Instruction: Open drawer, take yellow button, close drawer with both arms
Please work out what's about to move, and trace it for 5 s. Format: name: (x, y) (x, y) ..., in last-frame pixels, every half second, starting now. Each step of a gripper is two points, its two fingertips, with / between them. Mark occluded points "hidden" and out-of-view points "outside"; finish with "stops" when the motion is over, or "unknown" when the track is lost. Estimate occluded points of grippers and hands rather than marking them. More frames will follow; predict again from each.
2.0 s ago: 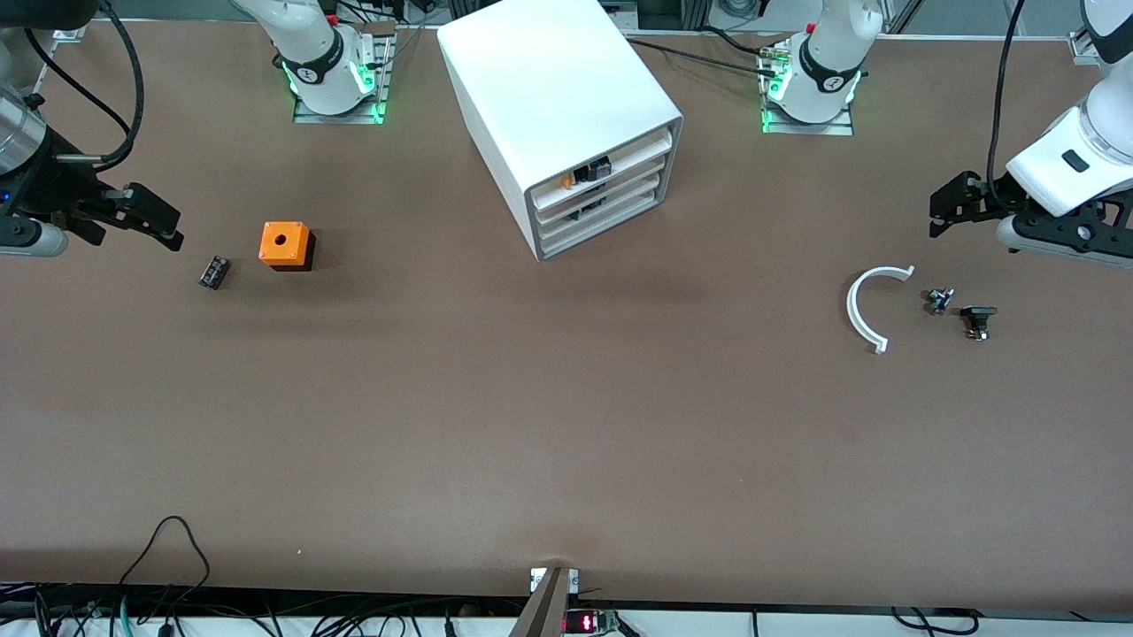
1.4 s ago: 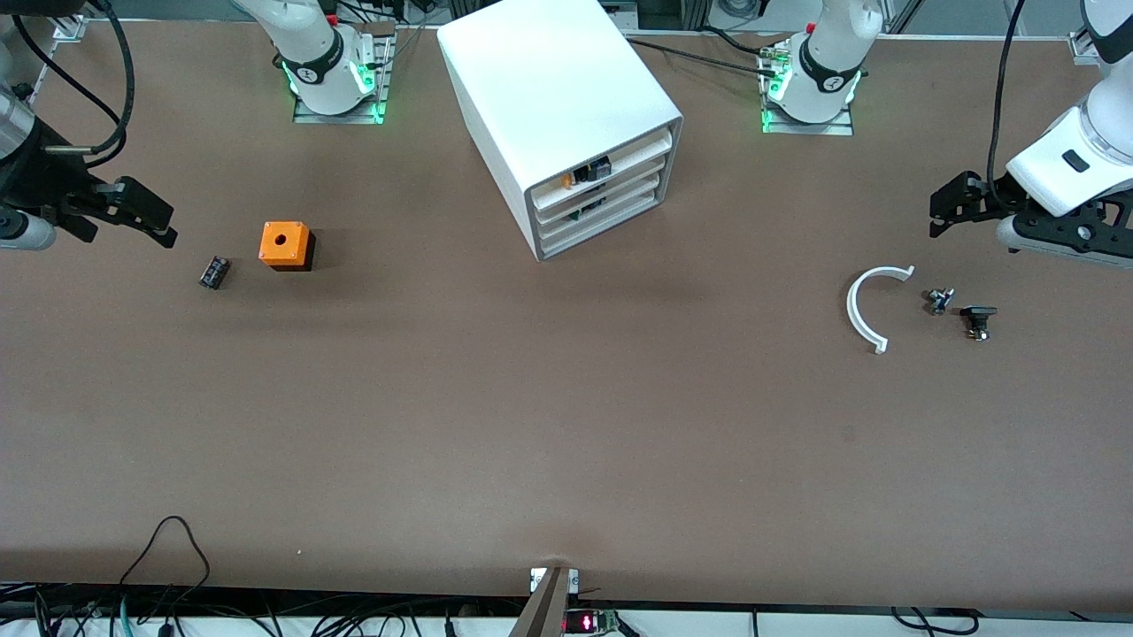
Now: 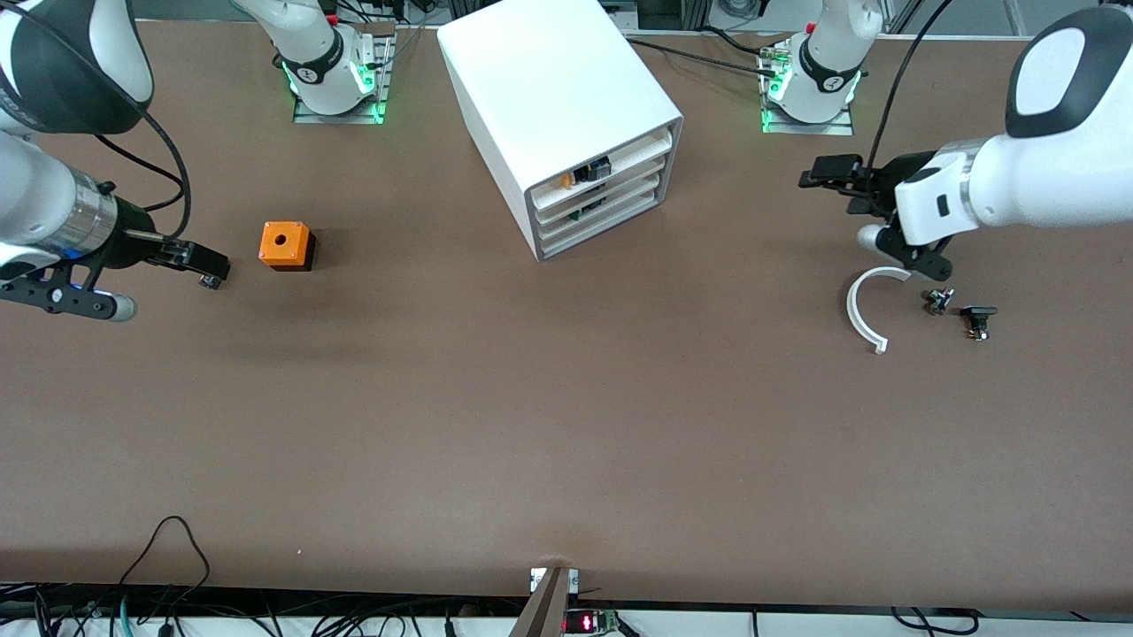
yellow push button: (588, 172) (588, 172) (588, 172) (588, 172) (588, 172) (588, 172) (597, 188) (626, 234) (637, 258) stops
white drawer: (584, 134) (584, 134) (584, 134) (584, 134) (584, 134) (584, 134) (592, 149) (617, 190) (628, 211) stops
robot's left gripper: (800, 180)/(844, 205) (759, 193)/(789, 222) (705, 185)/(719, 223) (651, 165)/(656, 194) (632, 153)/(636, 172) (623, 155)/(623, 159) (634, 171)/(635, 175) (667, 218)/(667, 221) (673, 244)/(673, 250) (696, 249)/(708, 272) (719, 229)/(760, 246)
robot's right gripper: (162, 259)/(223, 273) (198, 276)/(256, 296) (215, 289)/(270, 312) (233, 295)/(285, 321) (246, 294)/(295, 324) (259, 293)/(307, 324) (268, 291)/(313, 325) (325, 282)/(367, 322) (396, 264)/(434, 308) (484, 256)/(520, 299) (554, 238)/(585, 282)

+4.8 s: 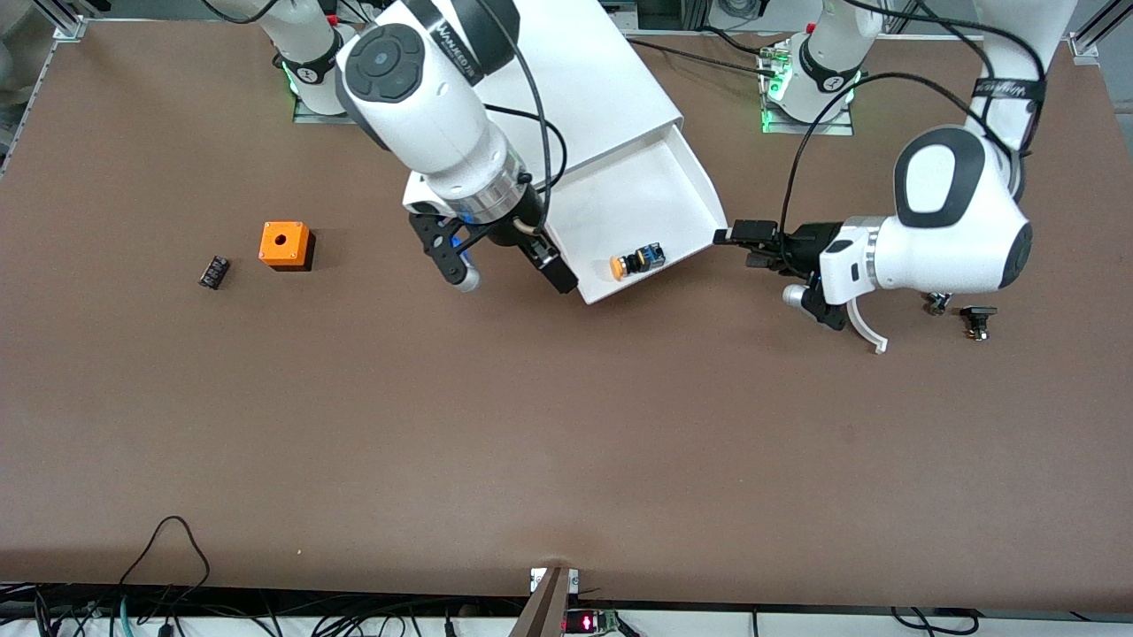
yellow push button: (637, 260) (637, 260) (637, 260) (637, 260) (637, 260) (594, 275) (514, 304) (434, 332) (376, 354) (328, 373) (280, 392)
white drawer: (628, 212) (628, 212) (628, 212) (628, 212) (628, 212) (628, 212) (628, 212) (628, 212) (620, 197) (607, 176) (595, 155)
robot's left gripper: (714, 239)/(743, 260) (733, 227)/(786, 239) (773, 245)/(828, 251) (832, 246)/(892, 248) (836, 243)/(896, 244) (837, 246)/(896, 247) (810, 267)/(867, 258) (728, 295)/(779, 280) (675, 281)/(723, 264) (642, 252)/(690, 235) (619, 214)/(666, 198)
robot's right gripper: (534, 244)/(568, 287) (581, 237)/(610, 282) (621, 240)/(646, 284) (632, 238)/(655, 282) (638, 250)/(651, 273) (644, 243)/(652, 259) (607, 260)/(620, 274) (450, 318)/(468, 327) (327, 358)/(346, 361) (268, 390)/(286, 390) (271, 387)/(287, 387)

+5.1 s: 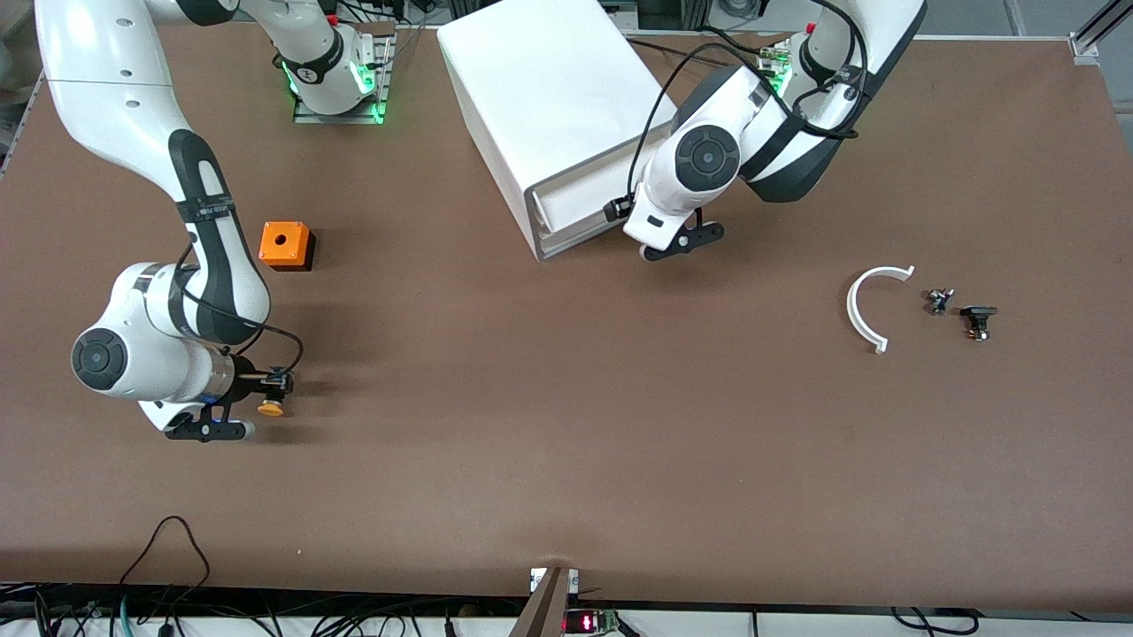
robot's left gripper: (618, 212)/(665, 196) (608, 188)/(656, 173) (608, 187)/(655, 173) (605, 188)/(652, 174) (598, 180)/(645, 166) (604, 202)/(652, 186) (672, 249)/(724, 232) (774, 264)/(831, 260) (856, 274)/(919, 282) (902, 249)/(969, 252) (911, 241)/(980, 245)
robot's right gripper: (270, 386)/(287, 386) (274, 388)/(290, 389) (258, 392)/(302, 392) (216, 393)/(268, 390) (164, 357)/(221, 356) (112, 291)/(175, 295) (104, 240)/(171, 247) (102, 223)/(175, 226) (94, 218)/(168, 219) (91, 211)/(166, 212) (89, 210)/(164, 211)

